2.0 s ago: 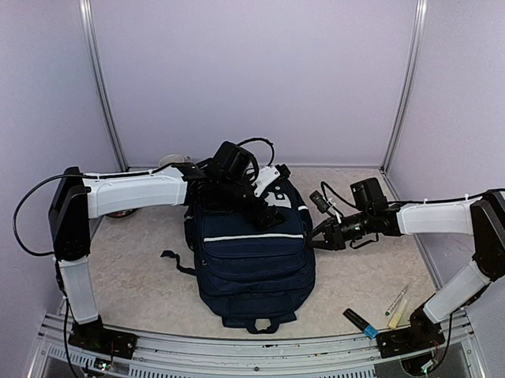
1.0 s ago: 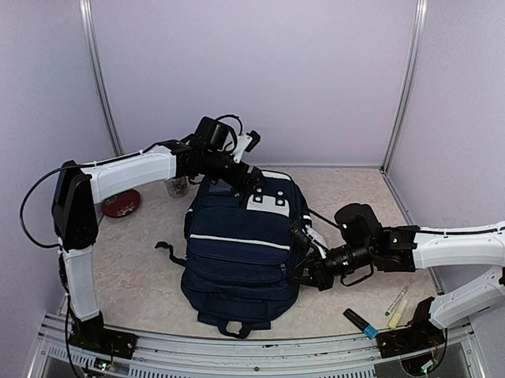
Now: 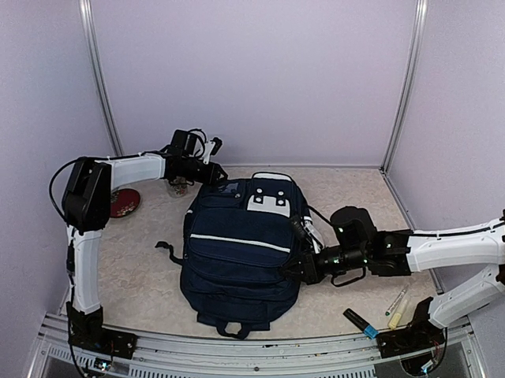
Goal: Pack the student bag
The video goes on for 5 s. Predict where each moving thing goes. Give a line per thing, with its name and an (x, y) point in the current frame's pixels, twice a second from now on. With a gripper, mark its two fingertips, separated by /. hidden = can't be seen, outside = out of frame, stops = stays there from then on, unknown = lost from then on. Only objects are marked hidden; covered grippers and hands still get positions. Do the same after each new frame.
navy blue backpack: (244, 251) (264, 239) (257, 246) (250, 254) (246, 260) (233, 253) (221, 247) (212, 242) (212, 241) (214, 242) (220, 250)
robot's left gripper: (222, 178)/(228, 179) (200, 210)/(202, 210) (226, 219)/(239, 258) (247, 167)/(257, 196) (273, 202)/(272, 207) (255, 187)/(255, 188) (239, 180)/(239, 181) (235, 177)/(236, 178) (240, 174)/(241, 174) (245, 179)/(246, 180) (241, 185)/(242, 186)
robot's right gripper: (281, 270)/(281, 270) (325, 215)/(325, 215) (316, 187)/(316, 187) (292, 193)/(292, 193) (292, 199)/(292, 199) (286, 229)/(286, 229) (257, 274)/(257, 274) (246, 253)/(246, 253) (266, 253)/(267, 253) (237, 261)/(243, 257) (297, 190)/(308, 188)

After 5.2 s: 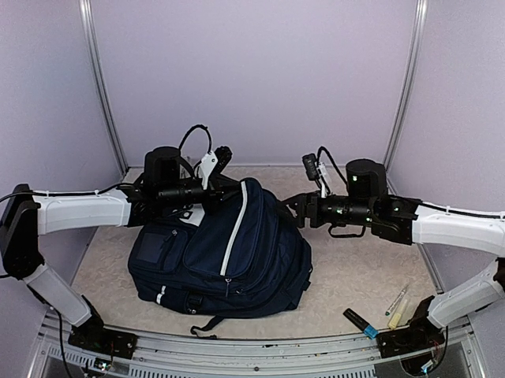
navy blue backpack: (222, 253) (221, 252) (222, 253) (222, 253) (224, 253) (230, 251) (233, 251) stops
black highlighter with blue cap: (361, 323) (361, 323) (361, 323) (361, 323) (361, 323) (361, 323) (361, 323) (361, 323) (359, 324) (350, 306) (315, 256)
robot's left gripper: (243, 187)/(243, 188) (242, 187)/(243, 188) (208, 126)/(239, 146) (250, 207)/(281, 241) (233, 213)/(251, 229) (200, 188)/(201, 189) (228, 193)/(229, 194) (230, 188)/(231, 189) (231, 189)/(232, 190) (235, 193)/(236, 194) (236, 193)/(237, 194)
robot's right gripper: (275, 207)/(289, 204) (256, 215)/(261, 214) (265, 215)/(265, 215) (266, 214)/(266, 214) (266, 213)/(267, 213) (280, 210)/(280, 210) (292, 220)/(319, 218) (323, 302)/(357, 293) (342, 332)/(370, 324) (348, 323)/(354, 321) (318, 241)/(324, 242)

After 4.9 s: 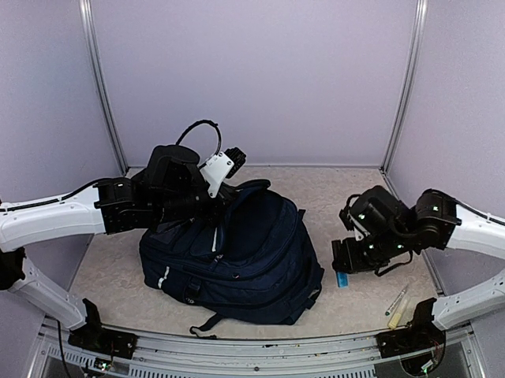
black highlighter with blue cap: (340, 267) (244, 224) hidden hidden hidden (231, 224) (231, 224) (231, 224) (230, 221) hidden hidden
white pen with green tip: (397, 300) (397, 300) (397, 300) (397, 300) (397, 300) (398, 300) (386, 286) (348, 252) (288, 207) (245, 207) (234, 210)
pale yellow highlighter: (398, 313) (398, 313) (398, 313) (400, 314) (404, 317) (408, 320) stops
robot's left gripper: (235, 193)/(236, 194) (241, 192)/(242, 193) (242, 188)/(243, 189) (247, 193)/(248, 194) (242, 194)/(243, 195) (237, 192)/(238, 193) (237, 192)/(238, 193) (236, 191)/(237, 192) (234, 184)/(235, 185) stops
robot's right gripper: (336, 267)/(343, 266) (240, 220)/(246, 221) (273, 202)/(305, 202) (368, 271)/(399, 279) (394, 273)/(416, 296) (392, 294)/(400, 306) (387, 285)/(388, 286) (347, 257)/(349, 258) (277, 205)/(278, 206) (242, 208)/(243, 209) (244, 198)/(275, 209)

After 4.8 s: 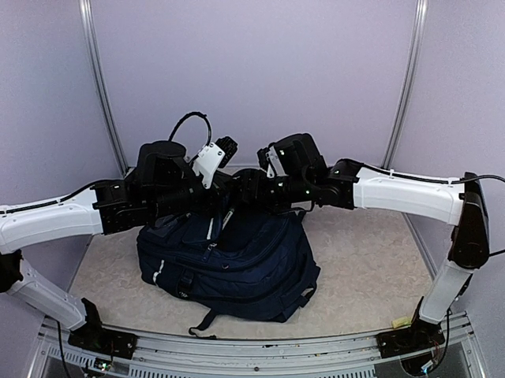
robot's left gripper: (234, 180)/(235, 181) (236, 184)/(237, 185) (235, 181)/(236, 182) (242, 177)/(253, 189) (260, 175)/(277, 200) (247, 163)/(264, 186) (248, 164)/(264, 188) (248, 166)/(265, 191) stops
robot's right gripper: (227, 194)/(247, 204) (335, 239)/(367, 251) (394, 277)/(415, 299) (413, 278)/(429, 301) (403, 285)/(416, 308) (394, 302)/(412, 320) (386, 297)/(400, 322) (384, 299)/(398, 325) (381, 302)/(398, 325) (380, 301)/(398, 321) (374, 250)/(395, 275)

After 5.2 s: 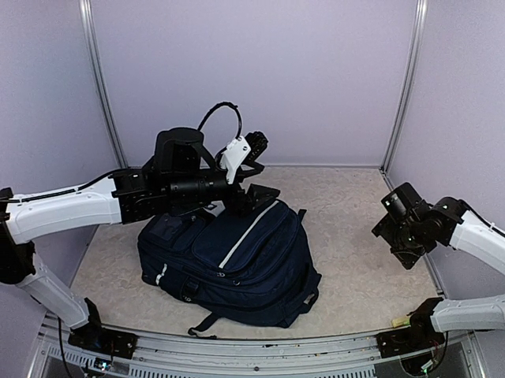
pale yellow highlighter: (408, 320) (408, 320) (408, 320) (408, 320) (408, 319) (408, 319) (408, 318) (406, 313) (406, 307) stops
robot's left gripper: (264, 171)/(279, 195) (388, 272)/(394, 299) (381, 315)/(388, 332) (389, 301)/(397, 314) (391, 309)/(399, 325) (390, 310)/(397, 324) (393, 320)/(398, 332) (395, 318)/(398, 323) (383, 301)/(385, 305) (395, 307)/(403, 327) (394, 303)/(401, 321)
robot's right gripper: (380, 232)/(401, 255) (386, 211)/(408, 229) (382, 211)/(405, 223) (378, 209)/(400, 219) (379, 198)/(400, 209) (382, 199)/(403, 210) (381, 202)/(402, 211) (382, 200)/(403, 210) (382, 201)/(404, 210) (379, 207)/(401, 217) (383, 207)/(408, 218)

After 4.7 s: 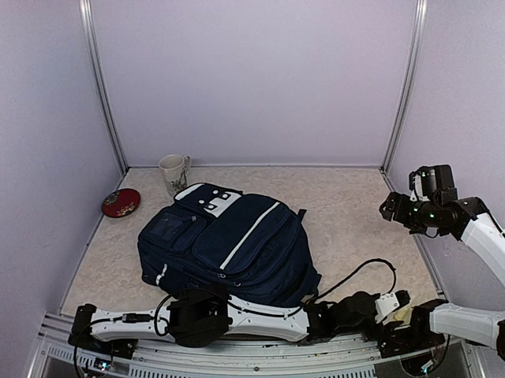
navy blue backpack: (230, 255) (230, 255) (224, 252) (219, 248) (214, 241) (210, 237) (211, 240) stops
pale yellow highlighter: (406, 307) (406, 307) (406, 307) (406, 307) (405, 305) (396, 291) (380, 278) (369, 271) (363, 275) (353, 275) (339, 269)
robot's left gripper: (393, 306)/(400, 324) (391, 299)/(400, 318) (354, 267)/(372, 296) (342, 239)/(362, 268) (330, 229)/(350, 257) (322, 224)/(341, 249) (334, 213)/(351, 245) (302, 182)/(322, 211) (253, 202)/(273, 229) (221, 186)/(248, 206) (218, 199)/(242, 221)
robot's right gripper: (381, 208)/(405, 218) (388, 212)/(414, 227) (404, 261)/(426, 284) (409, 277)/(428, 298) (402, 286)/(416, 308) (390, 272)/(403, 294) (342, 246)/(365, 260) (355, 254)/(383, 259) (355, 270)/(370, 269) (343, 272)/(348, 271) (332, 261)/(337, 260)

